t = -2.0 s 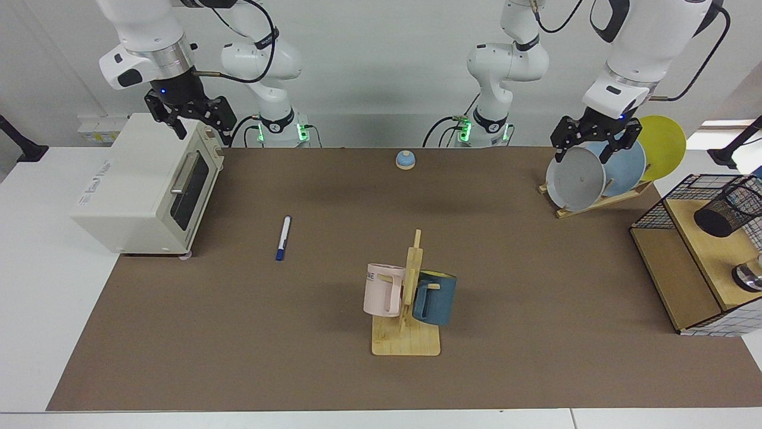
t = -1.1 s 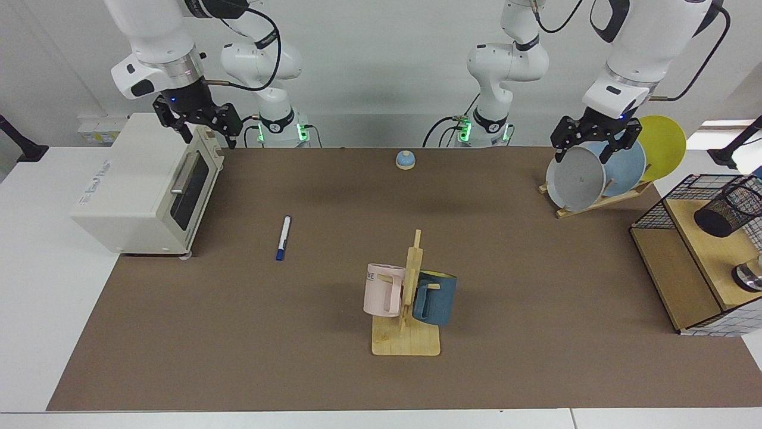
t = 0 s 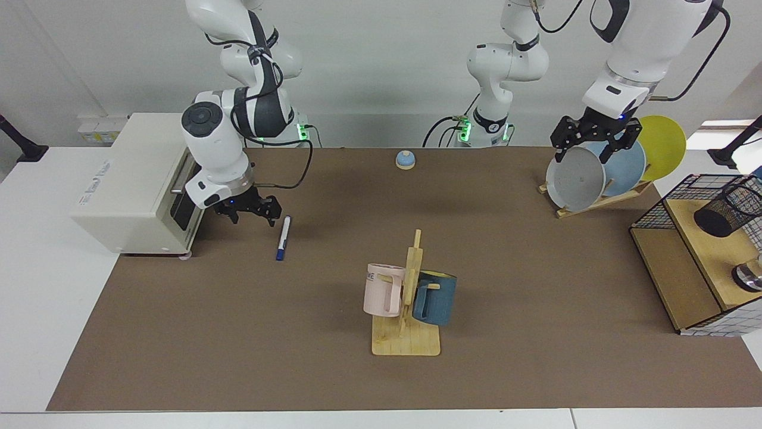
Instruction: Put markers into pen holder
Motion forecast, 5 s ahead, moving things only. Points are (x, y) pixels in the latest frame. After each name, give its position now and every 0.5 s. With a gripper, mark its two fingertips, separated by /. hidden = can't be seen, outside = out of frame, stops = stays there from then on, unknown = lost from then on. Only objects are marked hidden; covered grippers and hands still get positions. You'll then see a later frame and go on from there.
white marker with blue cap: (283, 238) (283, 238) (283, 238) (285, 237) (288, 237) (295, 227) (310, 214) (332, 199) (357, 183) (384, 172) (407, 160)
robot's left gripper: (559, 160)/(600, 161) (559, 160)/(600, 161) (559, 160)/(600, 161) (559, 160)/(600, 161) (559, 160)/(600, 161) (559, 160)/(600, 161) (549, 159)/(590, 161) (522, 149)/(562, 163) (501, 133)/(533, 158) (466, 116)/(490, 144) (450, 110)/(473, 138)
robot's right gripper: (239, 223)/(273, 225) (261, 245)/(292, 248) (269, 253)/(292, 256) (279, 255)/(284, 256) (283, 256)/(288, 257) (286, 244)/(292, 245) (300, 229)/(306, 230) (321, 213)/(327, 215) (344, 200)/(349, 202) (368, 187)/(372, 191) (394, 175)/(398, 179)

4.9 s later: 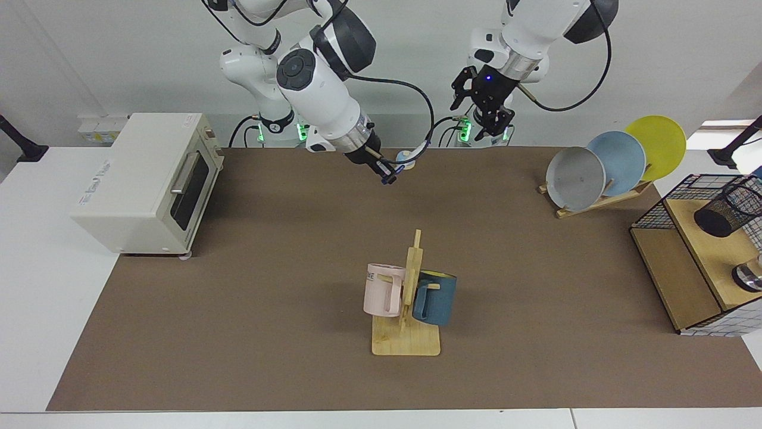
white marker with blue cap: (404, 162) (423, 150) (434, 143) (440, 138) (441, 137) (442, 136) (461, 141) (513, 151) (578, 153) (643, 144) (711, 147)
robot's left gripper: (454, 111)/(477, 138) (446, 110)/(468, 137) (442, 109)/(463, 136) (444, 120)/(454, 131) (448, 123)/(453, 129) (449, 124)/(453, 129) (471, 131)/(476, 135) (513, 139)/(519, 143) (586, 139)/(594, 142) (656, 122)/(664, 126) (745, 120)/(752, 125)
robot's right gripper: (389, 178)/(393, 182) (411, 164)/(414, 168) (418, 157)/(422, 160) (424, 150)/(428, 154) (424, 148)/(428, 152) (408, 136)/(431, 154) (338, 147)/(371, 157) (271, 167)/(311, 168) (211, 165)/(254, 169) (191, 162)/(236, 165) (191, 159)/(234, 162)

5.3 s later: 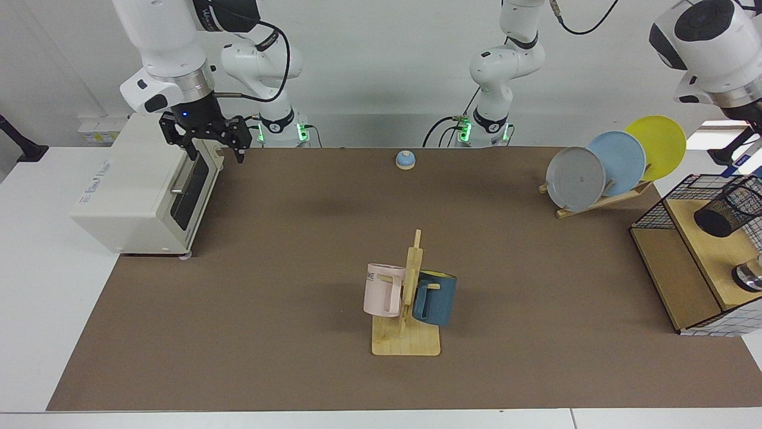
white marker with blue cap: (743, 158) (753, 176) (749, 189) (739, 201) (733, 208) stops
robot's left gripper: outside outside outside outside outside outside (714, 162)/(750, 187) (630, 170)/(674, 183) (560, 184)/(600, 185) (550, 160)/(589, 160) (542, 156)/(581, 157)

